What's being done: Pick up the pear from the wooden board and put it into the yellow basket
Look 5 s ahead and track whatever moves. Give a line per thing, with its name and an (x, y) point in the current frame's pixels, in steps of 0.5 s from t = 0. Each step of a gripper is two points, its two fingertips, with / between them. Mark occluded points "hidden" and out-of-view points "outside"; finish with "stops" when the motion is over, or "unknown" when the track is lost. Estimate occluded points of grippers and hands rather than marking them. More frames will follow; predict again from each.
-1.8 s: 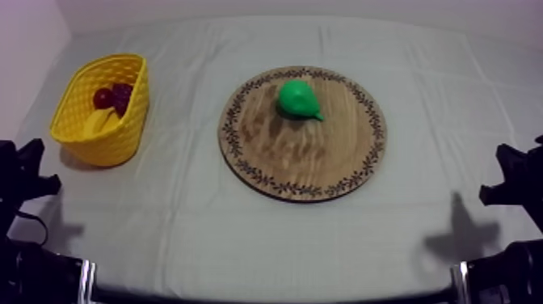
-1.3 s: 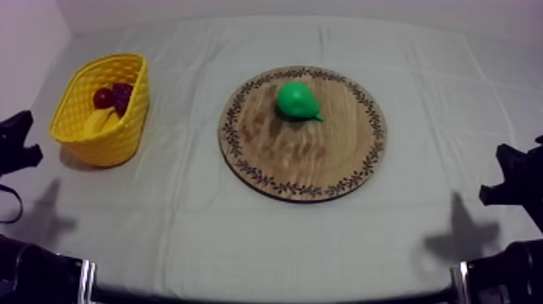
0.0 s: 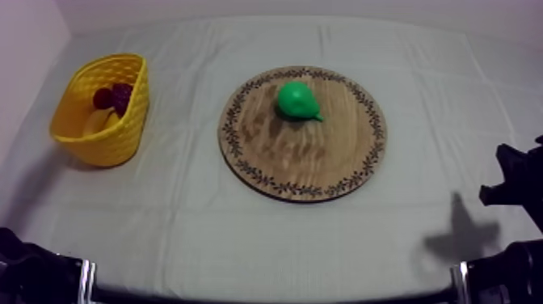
green pear: (298, 101) (298, 101) (298, 101) (298, 101) (298, 101) (298, 101) (298, 101) (298, 101) (300, 105) (297, 104) (267, 67)
robot's left gripper: outside outside (259, 4)/(259, 4) outside/(279, 20) outside/(277, 42) (257, 26)/(276, 77) (271, 59)/(285, 106) (285, 80)/(296, 122) (289, 87)/(298, 124) (287, 88)/(293, 119) (263, 52)/(272, 84)

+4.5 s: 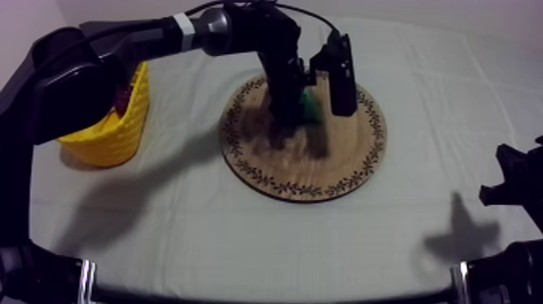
green pear: (297, 104) (267, 67) (215, 34) (158, 21) (114, 33) (93, 66) (93, 88) (110, 124) (109, 130) (111, 132) (113, 132)
robot's left gripper: (287, 88)/(293, 119) (263, 52)/(272, 84) (186, 30)/(198, 62) (131, 23)/(155, 47) (99, 34)/(131, 39) (79, 76)/(112, 76) (74, 84)/(111, 85) (63, 69)/(111, 67) (50, 34)/(70, 31) (24, 49)/(27, 49) (32, 119)/(32, 119)

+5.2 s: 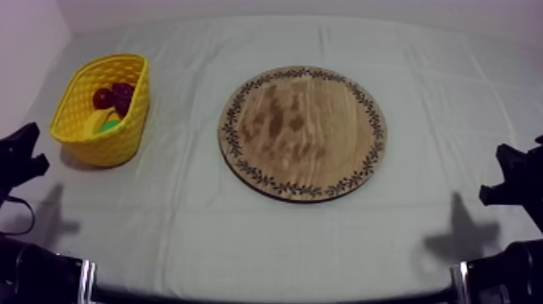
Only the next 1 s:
robot's left gripper: (38, 132)/(39, 132) (48, 146)/(48, 146) (50, 146)/(50, 146)

